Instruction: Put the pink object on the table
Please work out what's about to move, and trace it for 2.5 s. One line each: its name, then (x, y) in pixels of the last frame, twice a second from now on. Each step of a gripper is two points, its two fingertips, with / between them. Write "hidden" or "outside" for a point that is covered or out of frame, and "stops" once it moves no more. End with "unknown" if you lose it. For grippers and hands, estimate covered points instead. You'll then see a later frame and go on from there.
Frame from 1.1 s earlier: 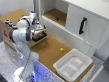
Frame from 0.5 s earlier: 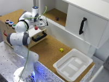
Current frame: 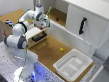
small pink block: (41, 28) (46, 33) hidden hidden hidden hidden
gripper: (43, 26)/(41, 26) (49, 31)/(46, 31) (52, 36)/(50, 35) (55, 40)/(53, 39) (56, 43)/(55, 41) (57, 44)/(56, 43)

